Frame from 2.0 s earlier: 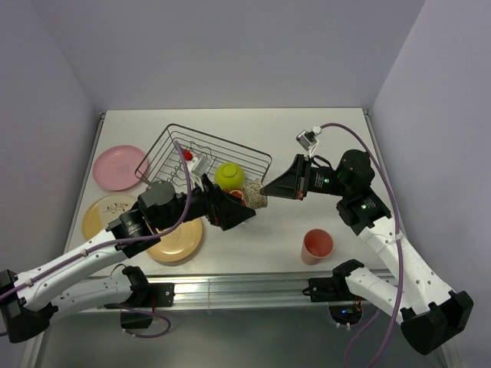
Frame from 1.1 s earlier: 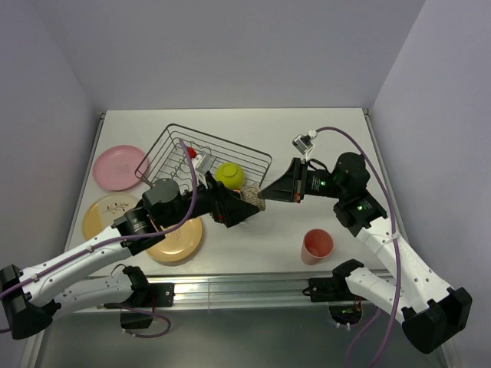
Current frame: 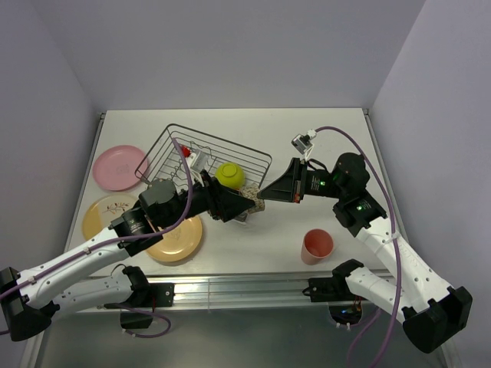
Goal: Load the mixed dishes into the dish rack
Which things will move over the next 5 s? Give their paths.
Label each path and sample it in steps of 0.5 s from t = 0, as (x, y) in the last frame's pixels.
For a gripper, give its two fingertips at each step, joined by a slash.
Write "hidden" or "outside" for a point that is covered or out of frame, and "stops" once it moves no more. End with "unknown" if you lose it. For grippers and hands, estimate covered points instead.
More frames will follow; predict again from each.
small speckled cup: (252, 199) (245, 181) (244, 170) (245, 174) (250, 176) (248, 181) stops
robot's left gripper: (244, 194)/(253, 201) (240, 191)/(253, 194) (234, 170)/(252, 165) (236, 176)/(253, 172) (242, 176)/(259, 173) (240, 179)/(259, 175) (238, 177)/(262, 173) (247, 151)/(259, 149) (254, 182)/(254, 182) (253, 183)/(253, 183) (252, 174)/(252, 174)
robot's right gripper: (257, 194)/(257, 194) (257, 175)/(267, 177) (302, 169)/(327, 175) (310, 175)/(336, 181) (309, 179)/(335, 184) (307, 180)/(333, 185) (302, 184)/(328, 188) (296, 205)/(318, 208) (301, 202)/(324, 206) (301, 203)/(324, 207) (298, 206)/(321, 210)

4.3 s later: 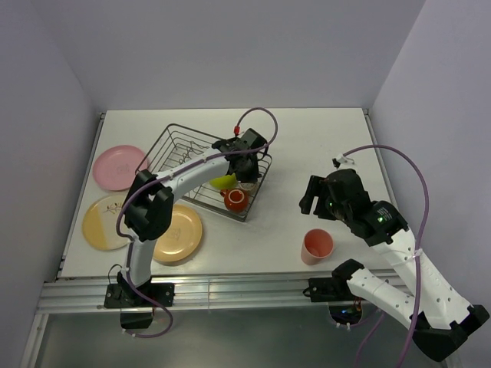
tall pink cup: (316, 247) (316, 247) (316, 247) (316, 247) (316, 247) (306, 225) (285, 191) (257, 199) (250, 197) (248, 193) (247, 190)
robot's left gripper: (254, 182)/(254, 182) (252, 177)/(252, 177) (251, 173)/(251, 173) (244, 160)/(260, 157) (246, 166)/(264, 164) (227, 183)/(247, 182) (221, 181)/(236, 185) (230, 197)/(238, 206) (230, 197)/(233, 207) (230, 198)/(233, 207) (228, 193)/(231, 202)
robot's right gripper: (301, 203)/(324, 207) (300, 205)/(323, 208) (296, 211)/(320, 213) (290, 224)/(314, 225) (293, 244)/(310, 244) (299, 225)/(299, 225) (285, 184)/(285, 184) (261, 192)/(261, 192) (258, 189)/(258, 189) (260, 184)/(260, 184) (260, 182)/(260, 182)

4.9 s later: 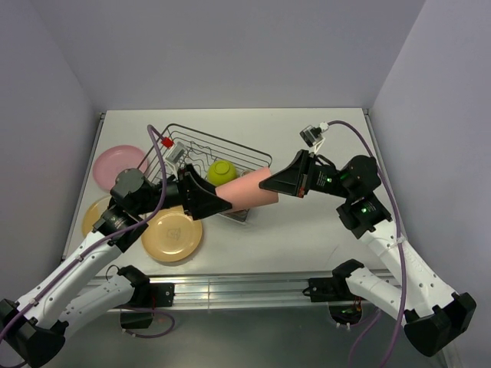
tall pink cup: (247, 191) (248, 187) (224, 173) (199, 171) (192, 176) (200, 178) (204, 185) stops
robot's left gripper: (228, 195)/(231, 204) (228, 189)/(231, 195) (216, 178)/(227, 179) (179, 180)/(198, 176) (180, 184)/(199, 182) (188, 182)/(207, 182) (192, 187)/(210, 188) (193, 188)/(213, 189) (189, 181)/(216, 181) (176, 167)/(205, 163) (159, 169)/(187, 160)
robot's right gripper: (260, 182)/(260, 182) (260, 181)/(260, 181) (270, 168)/(285, 172) (295, 177)/(320, 182) (295, 179)/(320, 184) (295, 179)/(319, 184) (292, 182)/(317, 187) (292, 183)/(316, 188) (291, 184)/(315, 189) (307, 180)/(333, 190) (276, 202)/(301, 204)

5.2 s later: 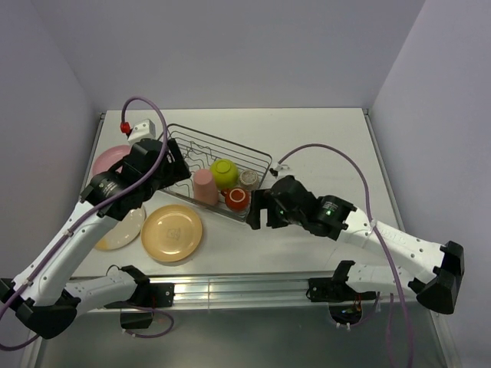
plain yellow plate: (172, 233) (172, 233) (171, 233) (170, 233) (169, 233) (168, 234) (174, 236) (183, 225) (197, 170) (213, 119) (198, 124)
robot's left gripper: (160, 174)/(186, 165) (156, 176)/(180, 166) (154, 179)/(177, 167) (154, 179)/(177, 167) (154, 179)/(177, 168) (155, 179)/(178, 168) (156, 164)/(179, 153) (147, 145)/(165, 130) (120, 137)/(132, 121) (127, 152)/(139, 139) (135, 159)/(149, 146)
robot's right gripper: (248, 218)/(274, 215) (219, 225)/(244, 224) (194, 231)/(216, 237) (183, 226)/(201, 233) (189, 232)/(203, 236) (197, 233)/(197, 233) (203, 235)/(203, 235) (213, 221)/(213, 221) (233, 163)/(233, 163) (241, 112)/(241, 112) (226, 107)/(226, 107)

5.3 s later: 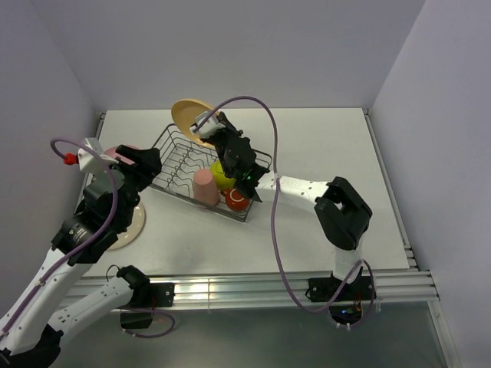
plain yellow plate: (198, 124) (194, 133) (196, 131) (197, 134) (198, 139) (196, 141) (196, 143) stops
robot's left gripper: (142, 161)/(157, 149) (145, 163)/(161, 150) (146, 164)/(163, 151) (146, 164)/(163, 151) (147, 165)/(163, 152) (146, 165)/(162, 152) (146, 165)/(162, 152) (147, 166)/(164, 153) (149, 167)/(166, 153) (127, 152)/(144, 136) (92, 173)/(101, 159)
robot's right gripper: (220, 112)/(220, 112) (213, 121)/(213, 121) (214, 119)/(214, 119) (214, 122)/(214, 122) (213, 128)/(215, 127) (209, 133)/(220, 125) (207, 136)/(221, 125) (205, 146)/(220, 131) (205, 141)/(223, 126) (220, 138)/(243, 124) (232, 156)/(256, 142)

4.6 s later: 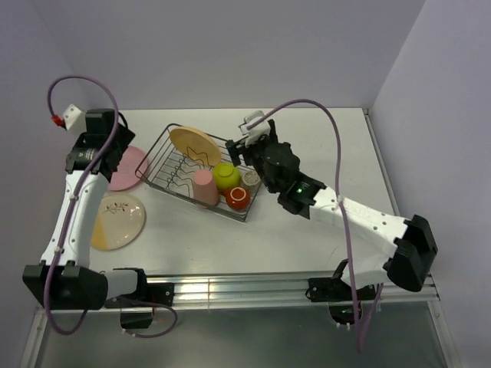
pink plate: (120, 167) (120, 167) (119, 167) (118, 167) (116, 162) (111, 138) (105, 114) (117, 101) (164, 113) (180, 127) (182, 129)
robot's left gripper: (110, 153)/(124, 135) (93, 182)/(101, 169) (92, 189)/(99, 178) (97, 191)/(103, 181) (101, 189)/(103, 186) (100, 174)/(100, 174) (81, 142)/(81, 142) (93, 116)/(93, 116) (131, 129)/(131, 129) (147, 138)/(147, 138) (126, 158)/(140, 144)
robot's right gripper: (230, 140)/(255, 127) (229, 161)/(252, 146) (232, 171)/(255, 155) (236, 172)/(258, 156) (239, 172)/(261, 156) (237, 173)/(259, 157) (221, 172)/(243, 158) (209, 146)/(232, 135) (199, 134)/(216, 128) (203, 117)/(204, 116) (201, 121)/(204, 120)

